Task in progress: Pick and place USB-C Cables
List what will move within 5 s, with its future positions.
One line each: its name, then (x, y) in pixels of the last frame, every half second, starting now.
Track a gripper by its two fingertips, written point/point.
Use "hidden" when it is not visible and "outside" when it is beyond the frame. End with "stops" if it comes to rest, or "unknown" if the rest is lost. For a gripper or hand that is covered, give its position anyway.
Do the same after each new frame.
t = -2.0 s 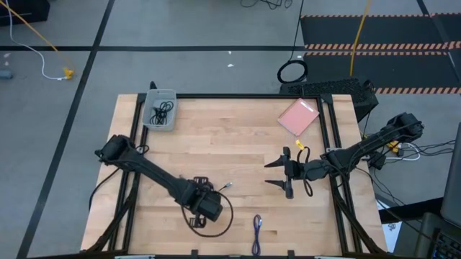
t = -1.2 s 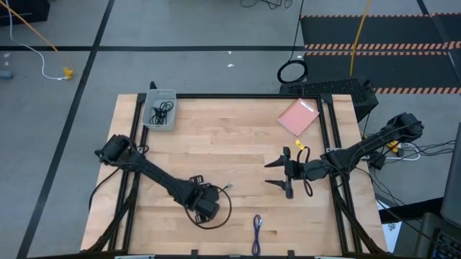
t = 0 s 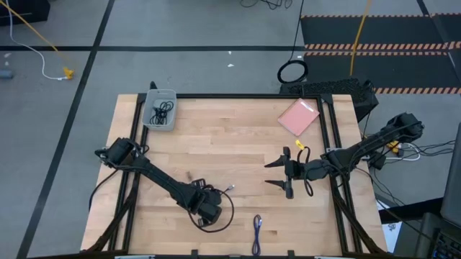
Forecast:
coiled black USB cable: (205, 192) (205, 187) (207, 176) (199, 141) (180, 111) (165, 95) (161, 97) (156, 99) (155, 104) hidden hidden
robot's left gripper: (208, 199)/(209, 202) (209, 196)/(210, 199) (212, 182)/(212, 185) (205, 148)/(206, 152) (185, 113)/(186, 117) (173, 100)/(175, 103) (174, 103)/(176, 106) (166, 104)/(168, 105) (163, 110)/(165, 111) (163, 117)/(166, 117) (164, 116)/(166, 116)
robot's right gripper: (264, 180)/(264, 167) (264, 180)/(264, 167) (264, 180)/(264, 167) (264, 179)/(264, 165) (261, 172)/(262, 158) stops

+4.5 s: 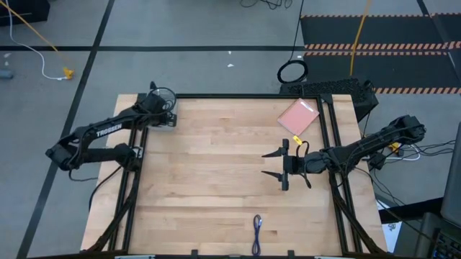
robot's left gripper: (163, 117)/(166, 117) (164, 116)/(166, 116) (161, 118)/(164, 118) (162, 116)/(166, 118) (159, 114)/(165, 116) (165, 110)/(171, 113) (193, 131)/(196, 138) (213, 160)/(213, 169) (218, 172)/(218, 181) stops
robot's right gripper: (261, 170)/(262, 156) (261, 170)/(262, 156) (261, 170)/(262, 156) (261, 170)/(262, 157) (261, 170)/(262, 157) (261, 170)/(262, 157) (262, 179)/(261, 166) (258, 221)/(254, 207) (258, 244)/(250, 231) (258, 235)/(251, 228) (259, 234)/(252, 227)

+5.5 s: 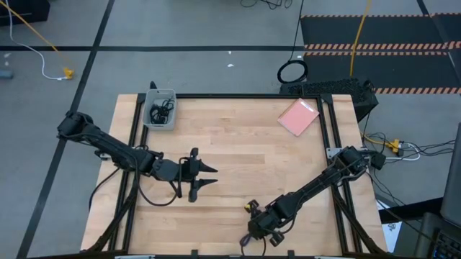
bundled blue USB cable: (253, 232) (253, 229) (259, 226) (269, 206) (274, 185) (272, 178) (270, 171) (268, 163) (268, 163) (263, 164) (255, 167)
robot's left gripper: (218, 172)/(218, 180) (218, 172)/(218, 180) (218, 172)/(218, 180) (219, 170)/(219, 179) (221, 165)/(221, 174) (222, 160)/(222, 169) (222, 157)/(222, 166) (223, 155)/(224, 164) (231, 156)/(231, 165) (244, 159)/(244, 168) (255, 163)/(255, 172)
robot's right gripper: (259, 229)/(256, 226) (259, 227)/(258, 226) (262, 225)/(262, 223) (273, 207)/(273, 206) (280, 187)/(280, 185) (263, 182)/(263, 181) (264, 170)/(264, 169) (267, 165)/(267, 163) (266, 164)/(266, 163) (265, 165)/(265, 163) (252, 169)/(252, 168)

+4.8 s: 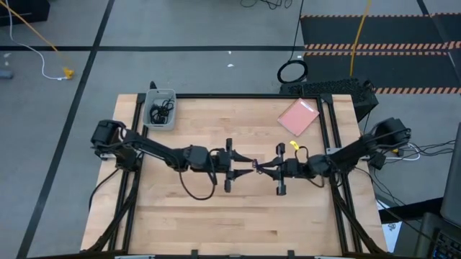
bundled blue USB cable: (256, 166) (253, 168) (253, 167) (253, 167) (248, 166) (225, 165) (199, 161) (175, 153) (162, 134) (155, 117) (156, 101)
robot's left gripper: (254, 162)/(254, 171) (255, 165)/(255, 174) (255, 167)/(255, 168) (255, 167)/(255, 168) (252, 166)/(252, 168) (228, 164)/(228, 165) (200, 162)/(200, 164) (177, 153)/(177, 154) (165, 131)/(166, 132) (155, 120)/(155, 122) (155, 99)/(156, 100)
robot's right gripper: (257, 167)/(257, 166) (252, 169)/(252, 167) (252, 169)/(252, 168) (253, 171)/(253, 166) (258, 174)/(257, 164) (266, 176)/(265, 166) (270, 175)/(269, 166) stops

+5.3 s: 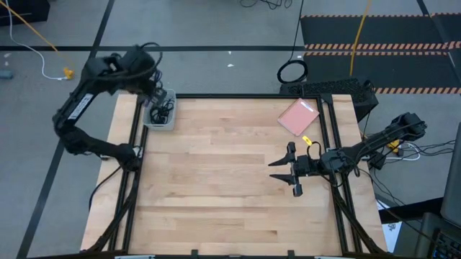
bundled blue USB cable: (156, 90) (154, 92) (152, 95) (156, 103) (159, 107) (161, 109) stops
robot's left gripper: (153, 87)/(154, 88) (147, 80)/(148, 81) (149, 86)/(150, 87) (156, 95)/(157, 95) (159, 98)/(160, 99) (161, 102)/(161, 103) (160, 104)/(161, 105) (159, 103)/(163, 105) (159, 100)/(163, 102) (156, 96)/(161, 99) (167, 111)/(170, 115)

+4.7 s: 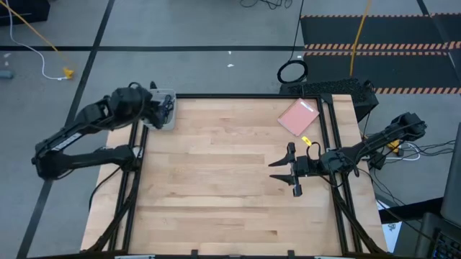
robot's left gripper: (160, 102)/(164, 105) (178, 124)/(180, 129) (186, 142)/(186, 148) (189, 153)/(189, 158) (189, 158)/(189, 158) (186, 162)/(186, 162) (184, 162)/(184, 162) (182, 162)/(182, 163) stops
robot's right gripper: (269, 175)/(269, 166) (269, 175)/(269, 166) (269, 175)/(269, 173) (272, 178)/(272, 178) (279, 178)/(279, 178) (286, 175)/(286, 175) (289, 173)/(289, 173) (293, 170)/(293, 170) (293, 164)/(293, 164) (291, 161)/(291, 161) (289, 156)/(289, 156)

